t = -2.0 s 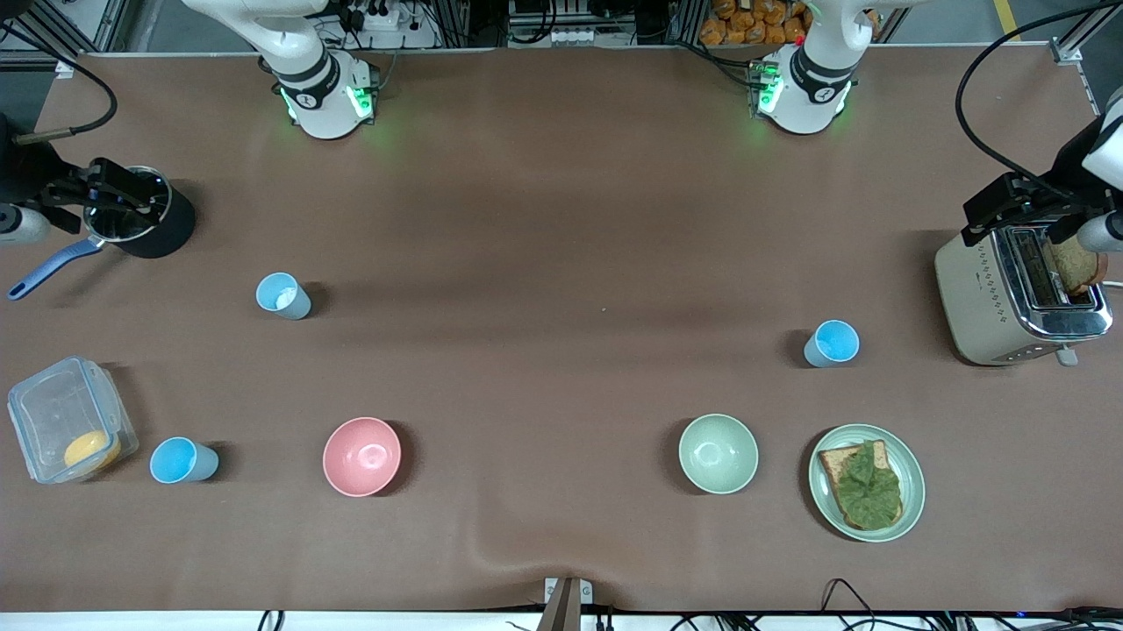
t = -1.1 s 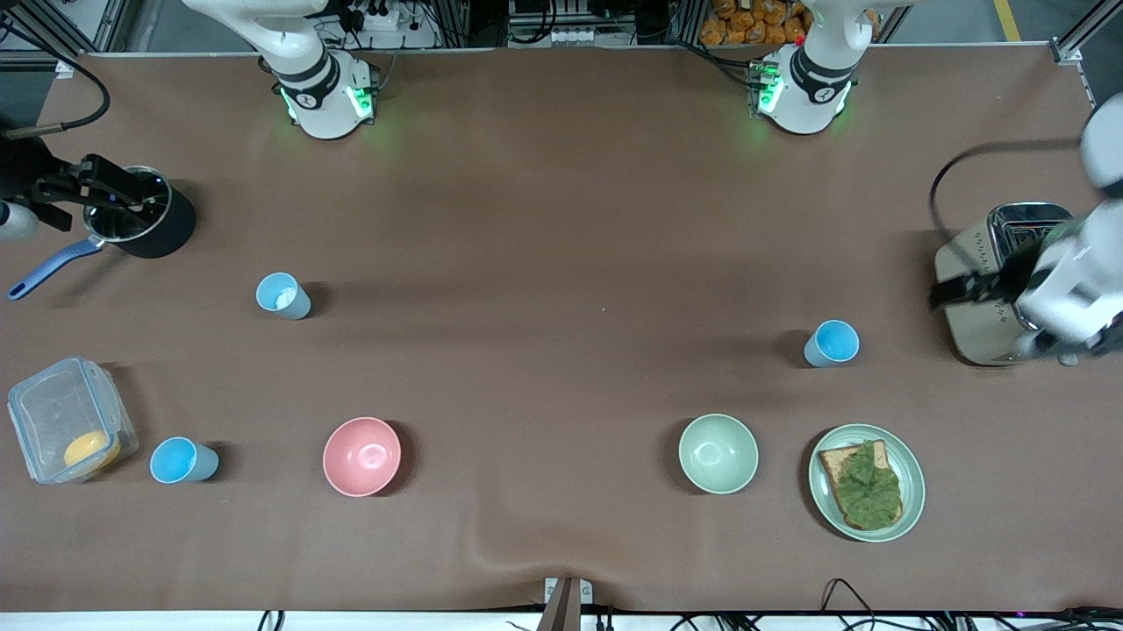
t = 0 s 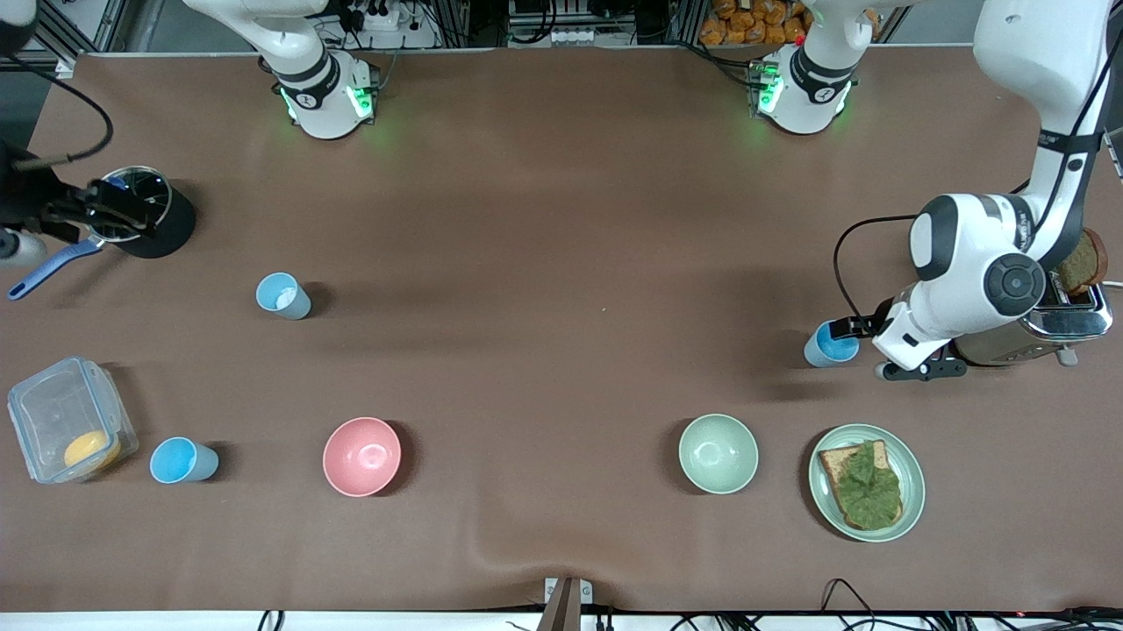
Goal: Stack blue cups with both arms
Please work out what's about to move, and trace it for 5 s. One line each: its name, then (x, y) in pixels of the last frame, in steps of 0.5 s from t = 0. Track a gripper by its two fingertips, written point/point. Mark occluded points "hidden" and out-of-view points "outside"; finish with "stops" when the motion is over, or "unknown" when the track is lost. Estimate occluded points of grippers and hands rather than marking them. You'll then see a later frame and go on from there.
pale blue cup: (283, 294) (283, 294) (283, 294) (283, 294) (283, 294) (283, 294) (283, 295) (281, 297) (291, 308) (358, 311) (490, 290)
robot's left gripper: (835, 336)/(883, 333) (828, 343)/(868, 340) (840, 343)/(847, 342) stops
robot's right gripper: (81, 236)/(151, 232) (122, 265)/(185, 261) (186, 307)/(241, 303) (202, 305)/(252, 299) (206, 296)/(251, 290) (213, 299)/(258, 293) (228, 295)/(269, 290) (262, 296)/(271, 294) (263, 313)/(265, 312) (321, 323)/(323, 323) (470, 290)/(471, 290)

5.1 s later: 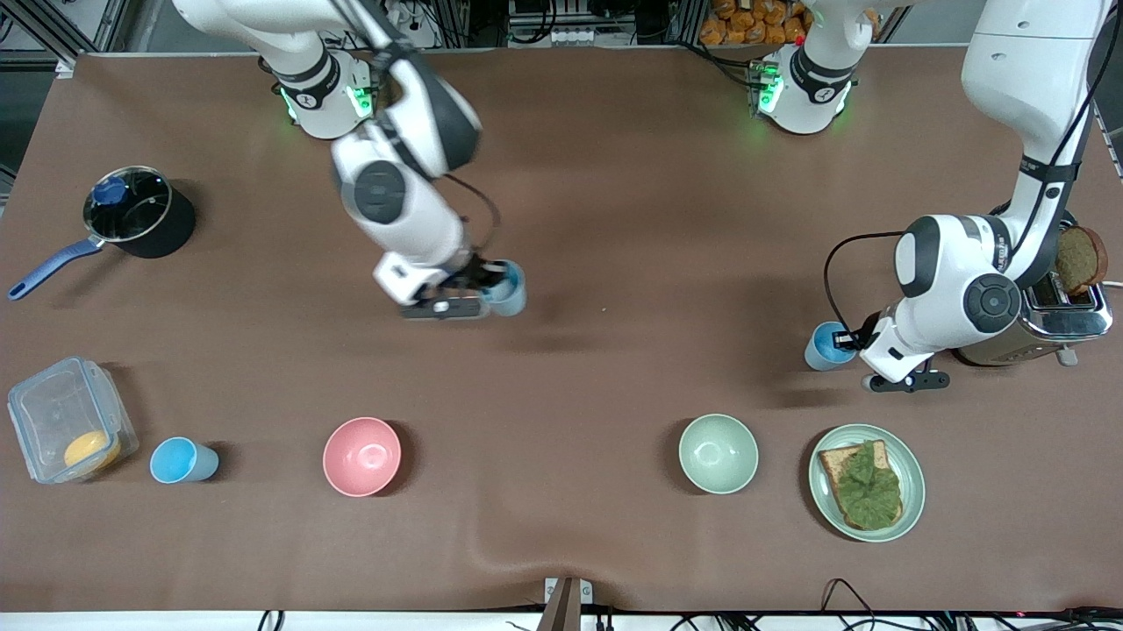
pale blue cup: (504, 287) (548, 289) stops
bright blue cup: (832, 345) (828, 349) (778, 329) (711, 295) (644, 262) (562, 280) (547, 282) stops
robot's left gripper: (843, 347)/(845, 347) (842, 352)/(844, 352) (792, 329)/(794, 329) (791, 255)/(793, 255) (668, 260)/(670, 259) (581, 278)/(583, 278) (561, 280)/(563, 280) (561, 278)/(563, 278) stops
robot's right gripper: (482, 289)/(483, 289) (530, 290)/(531, 290) (530, 285)/(536, 285) (501, 287)/(542, 295) (405, 292)/(460, 299) (241, 272)/(301, 271) (140, 258)/(202, 254) (112, 257)/(179, 255) (86, 246)/(155, 246) (82, 244)/(151, 245) (77, 244)/(147, 244)

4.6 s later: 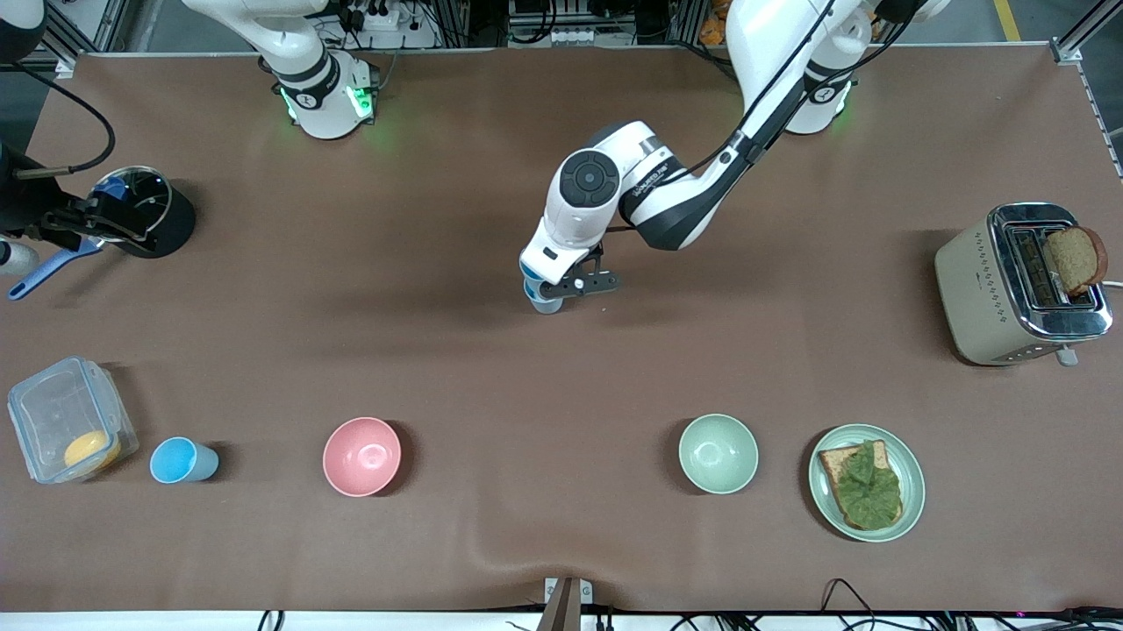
robot's left gripper: (556, 265)/(557, 265) (554, 272)/(567, 270) (619, 270)/(674, 256) (764, 298)/(824, 277) (886, 289)/(955, 284) (929, 270)/(998, 269) (918, 268)/(987, 268) (912, 260)/(982, 260) (915, 265)/(987, 265) (912, 259)/(986, 260) (918, 246)/(994, 247)
robot's right gripper: (81, 244)/(151, 244) (76, 244)/(147, 244) (74, 243)/(144, 243) (70, 242)/(140, 242) (42, 239)/(113, 242) (44, 239)/(115, 242) (45, 239)/(116, 242) (50, 235)/(120, 237) (58, 232)/(128, 234) (62, 233)/(132, 233) (75, 234)/(144, 232)

